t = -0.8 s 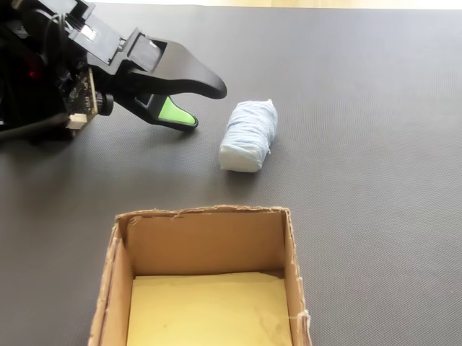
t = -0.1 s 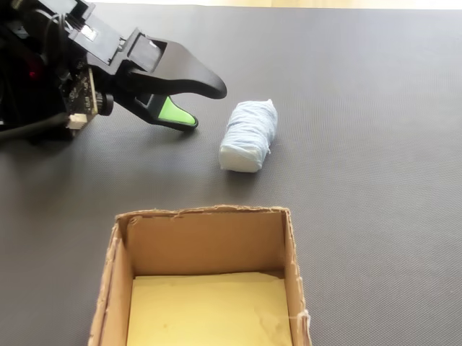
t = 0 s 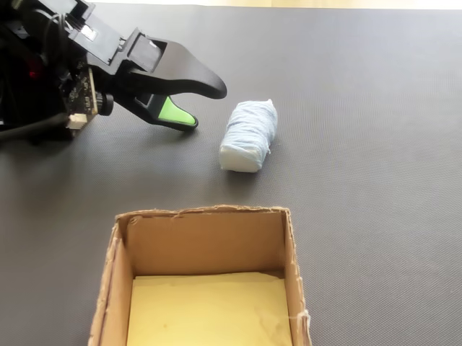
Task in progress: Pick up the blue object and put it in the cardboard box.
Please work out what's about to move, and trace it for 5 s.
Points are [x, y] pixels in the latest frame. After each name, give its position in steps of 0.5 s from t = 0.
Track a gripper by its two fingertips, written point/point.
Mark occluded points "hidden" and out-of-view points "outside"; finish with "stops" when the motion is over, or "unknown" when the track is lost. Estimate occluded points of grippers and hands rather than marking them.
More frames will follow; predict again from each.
light blue yarn-wrapped block: [248, 136] [248, 136] [248, 136] [248, 136] [248, 136] [248, 136] [249, 137] [252, 138] [247, 135] [250, 119] [258, 86]
black gripper with green pad: [224, 93]/[196, 125] [224, 93]/[196, 125] [224, 93]/[196, 125] [226, 90]/[200, 124] [228, 93]/[201, 127] [235, 104]/[200, 131] [258, 108]/[210, 127] [267, 130]/[213, 137] [270, 141]/[218, 142] [277, 128]/[237, 139] [286, 88]/[261, 117]

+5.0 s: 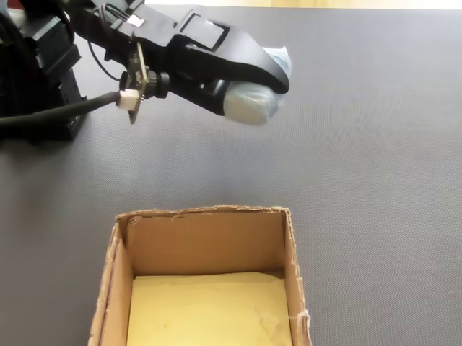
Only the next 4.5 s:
light blue yarn-wrapped block: [258, 86] [238, 62] [226, 165] [245, 239] [146, 320] [142, 327] stops
black gripper with green pad: [286, 88]/[261, 117] [258, 63]/[261, 101] [238, 189]/[240, 206] [227, 227]/[219, 249] [225, 172]/[224, 208] [284, 54]/[269, 104] [263, 65]/[240, 110] [241, 75]/[211, 115] [225, 93]/[194, 131] [224, 93]/[193, 131]

